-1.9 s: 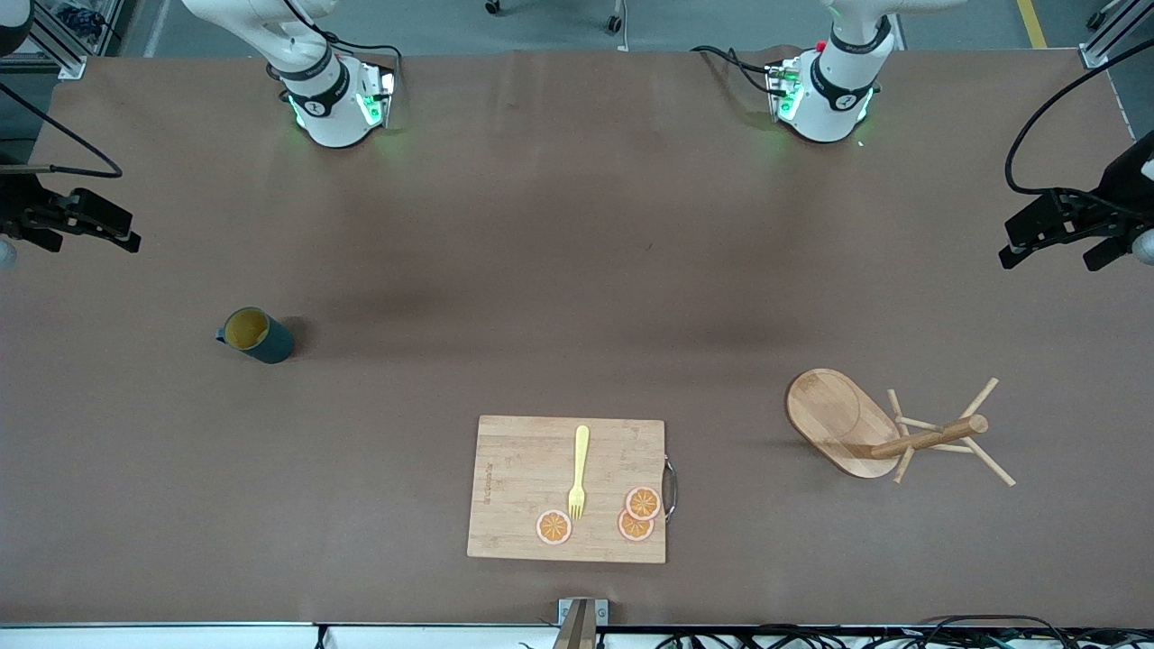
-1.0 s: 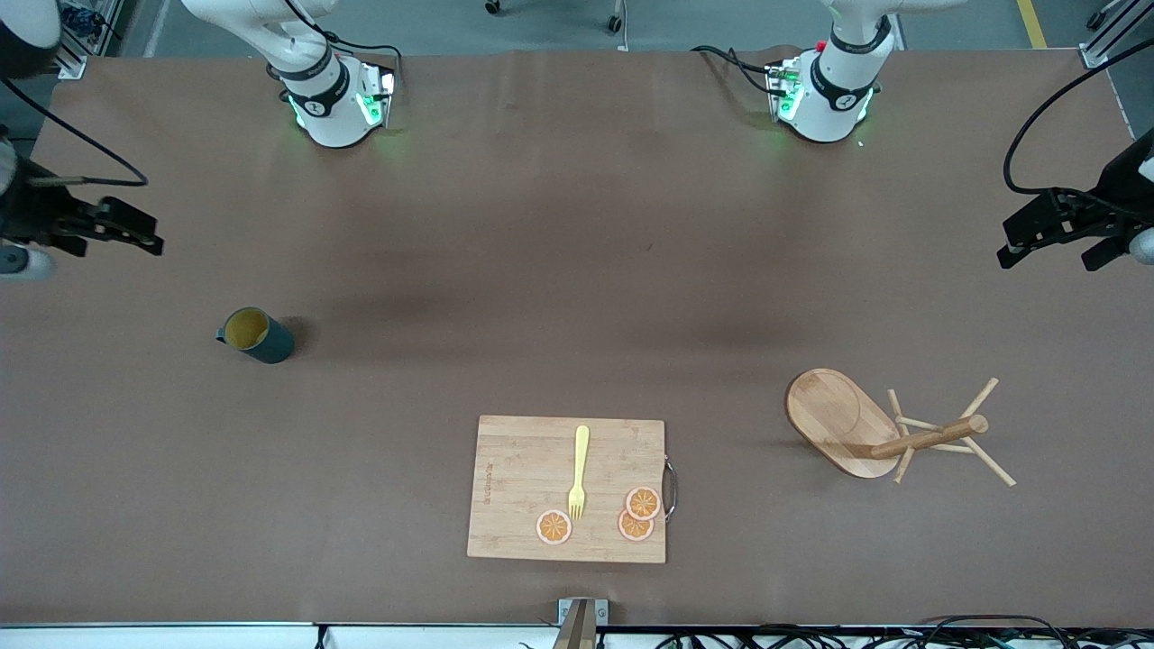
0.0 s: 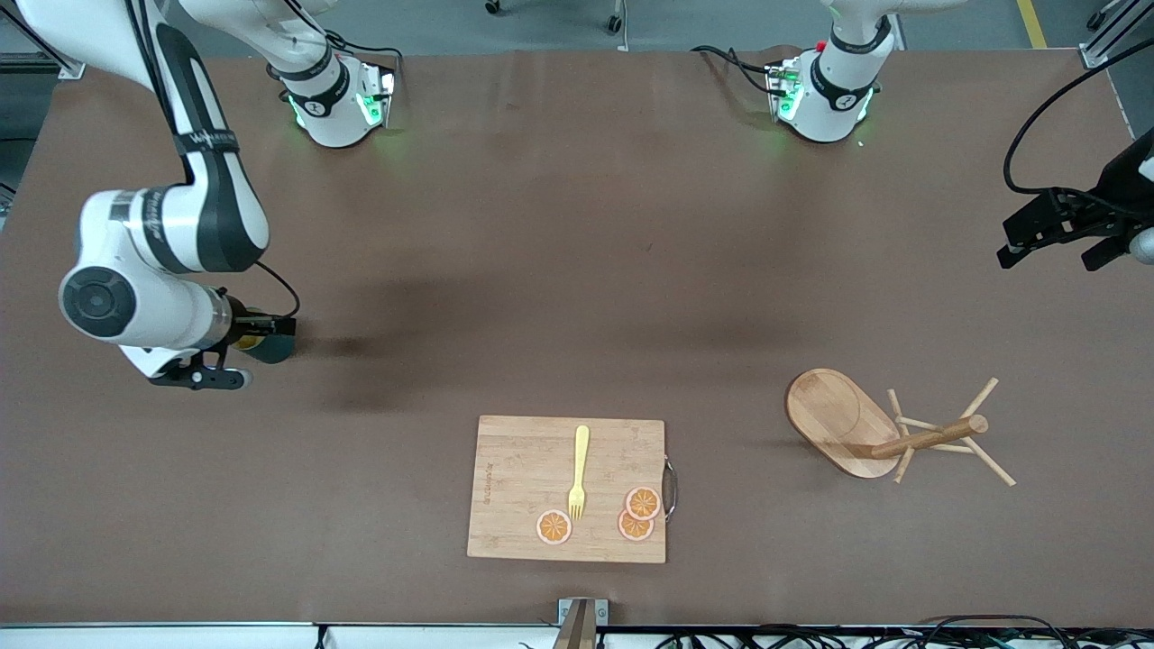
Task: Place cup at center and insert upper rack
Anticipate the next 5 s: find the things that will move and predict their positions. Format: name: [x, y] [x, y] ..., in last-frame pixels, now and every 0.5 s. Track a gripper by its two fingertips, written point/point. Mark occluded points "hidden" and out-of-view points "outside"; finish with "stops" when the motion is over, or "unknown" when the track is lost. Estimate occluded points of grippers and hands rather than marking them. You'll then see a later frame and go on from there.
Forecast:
teal cup with yellow inside: [256, 335] [256, 335] [259, 335] [274, 332] [290, 329] [305, 326] hidden hidden hidden [546, 296] [574, 295]
robot's right gripper: [228, 324]/[283, 328] [242, 322]/[293, 327] [253, 320]/[301, 324] [273, 320]/[292, 321] [285, 319]/[286, 319] [300, 311]/[301, 311] [318, 302]/[319, 302] [409, 281]/[410, 281] [514, 266]/[515, 266] [557, 274]/[558, 274] [597, 261]/[598, 261]

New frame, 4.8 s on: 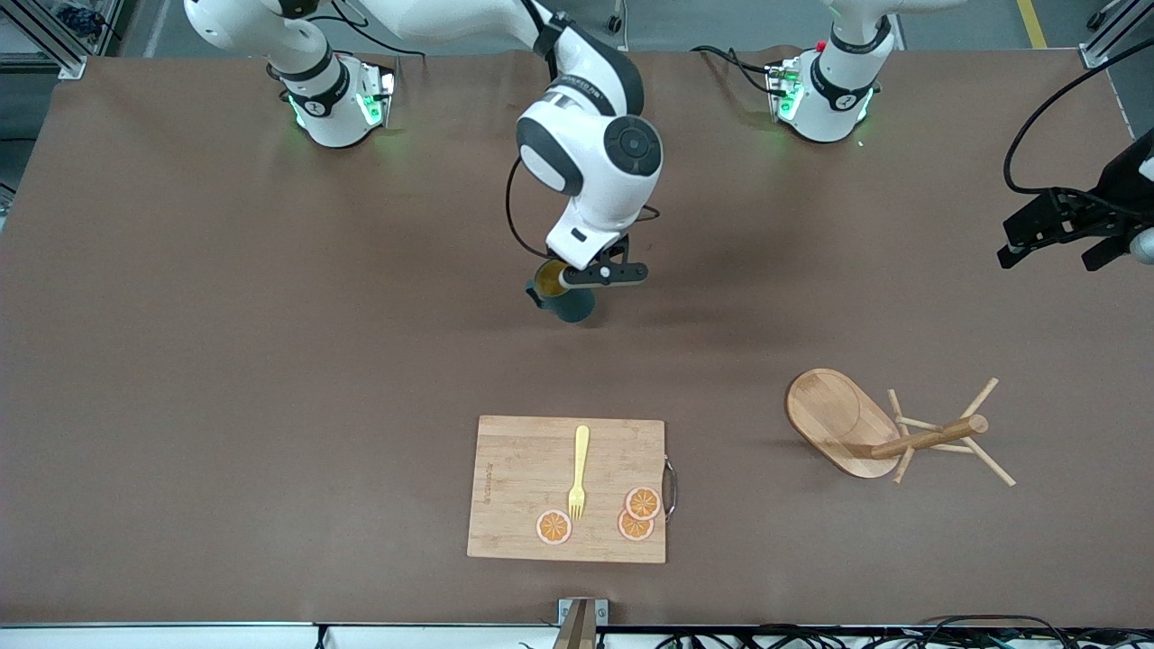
teal cup with yellow inside: [563, 294] [587, 296] [611, 298] [626, 299] stops
robot's left gripper: [1005, 262]/[1083, 264] [1006, 263]/[1084, 264] [1002, 264]/[1080, 266] [990, 263]/[1068, 266] [931, 243]/[1008, 247] [784, 199]/[859, 202] [641, 185]/[710, 187] [542, 183]/[603, 175] [511, 200]/[563, 185] [516, 239]/[562, 222] [537, 270]/[580, 255]
robot's right gripper: [575, 265]/[576, 265] [617, 266]/[618, 266] [626, 267]/[627, 267] [613, 269]/[648, 267] [552, 278]/[610, 280] [259, 363]/[328, 372] [80, 359]/[154, 368] [47, 315]/[118, 316] [69, 274]/[136, 273] [69, 253]/[139, 251] [66, 253]/[137, 251]

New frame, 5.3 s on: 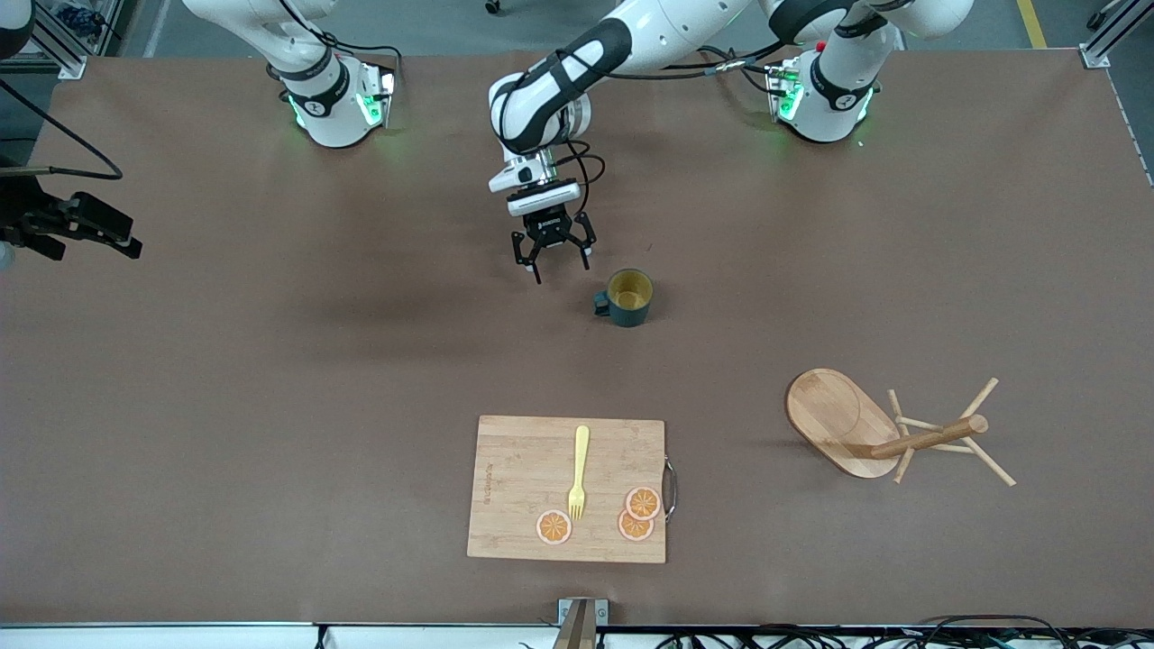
teal cup with yellow inside: [626, 299] [626, 299] [626, 299] [626, 299] [626, 299] [626, 299] [622, 299] [611, 297] [600, 296] [622, 289] [678, 309]
robot's left gripper: [542, 282]/[585, 269] [551, 297]/[595, 285] [560, 303]/[603, 291] [568, 307]/[600, 298] [571, 310]/[602, 301] [575, 318]/[603, 309] [588, 320]/[596, 317] [581, 321]/[584, 320] [568, 318]/[571, 317] [578, 309]/[581, 307] [622, 318]/[625, 315]

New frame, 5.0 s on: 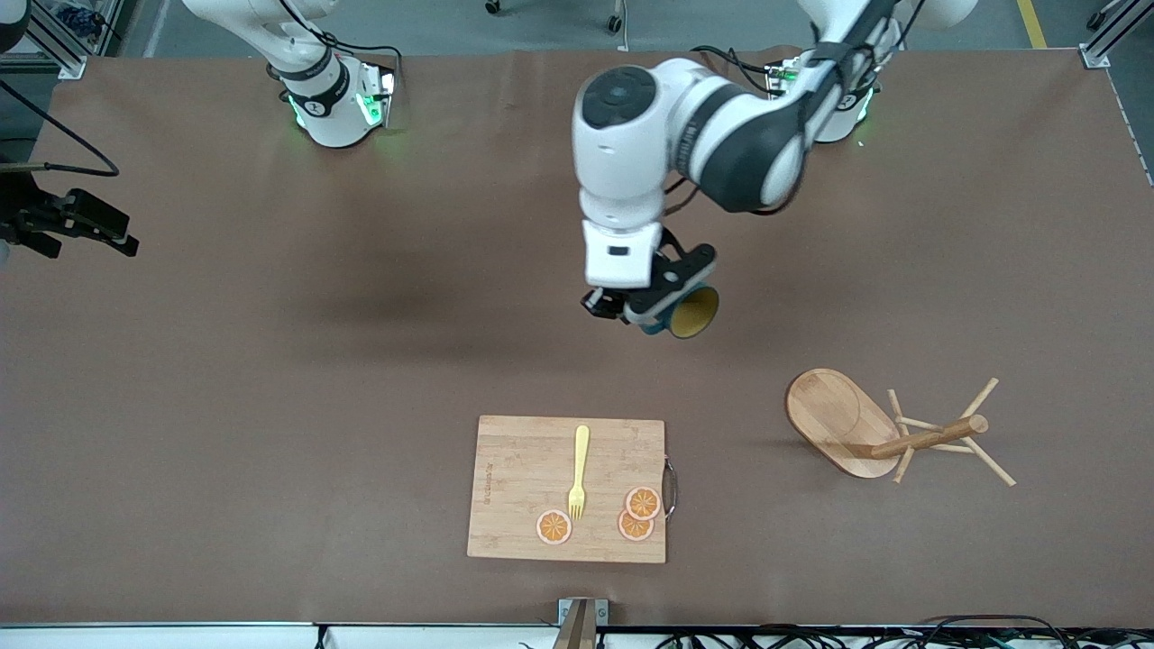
teal cup with yellow inside: [682, 310] [745, 323] [802, 332] [842, 359] [864, 387] [878, 400] [896, 416] [897, 424] stops
robot's left gripper: [625, 319]/[628, 317] [704, 342]/[706, 339] [780, 373]/[781, 369] [833, 412]/[833, 408] [854, 435]/[853, 431] [871, 445]/[871, 441] [901, 458]/[899, 451] [944, 482]/[930, 433] [991, 432]/[982, 373] [971, 312]/[1011, 273] [981, 265]/[1051, 264]

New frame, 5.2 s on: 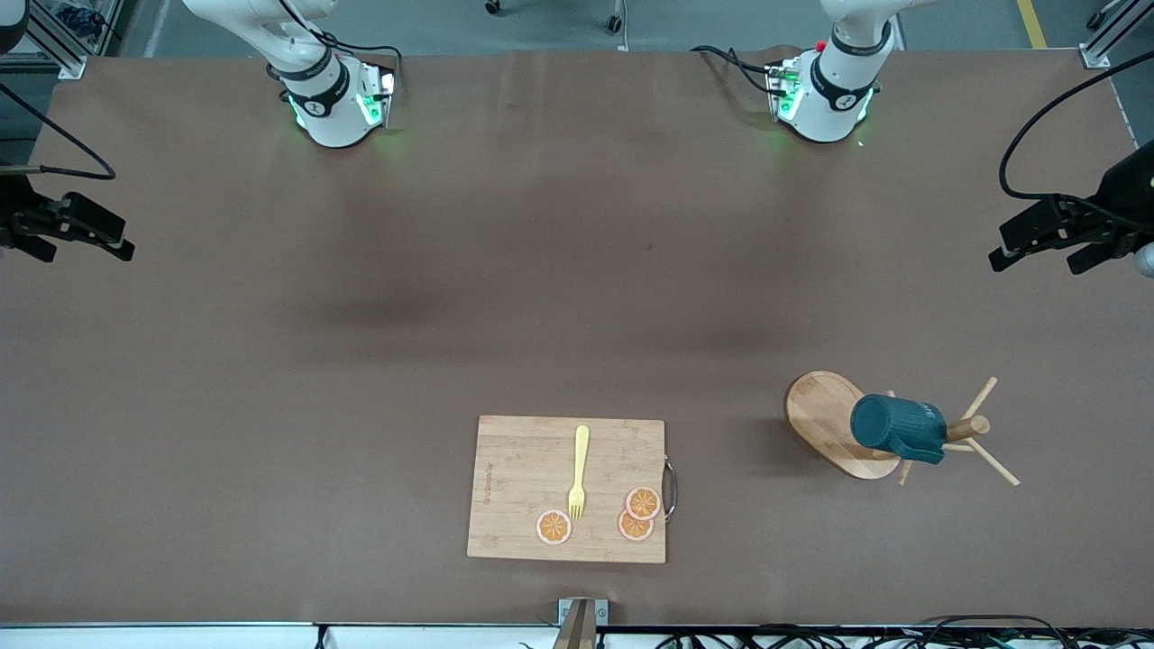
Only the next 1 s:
robot's left gripper: [996, 264]/[1068, 267] [1014, 242]/[1094, 244] [1003, 228]/[1086, 232]

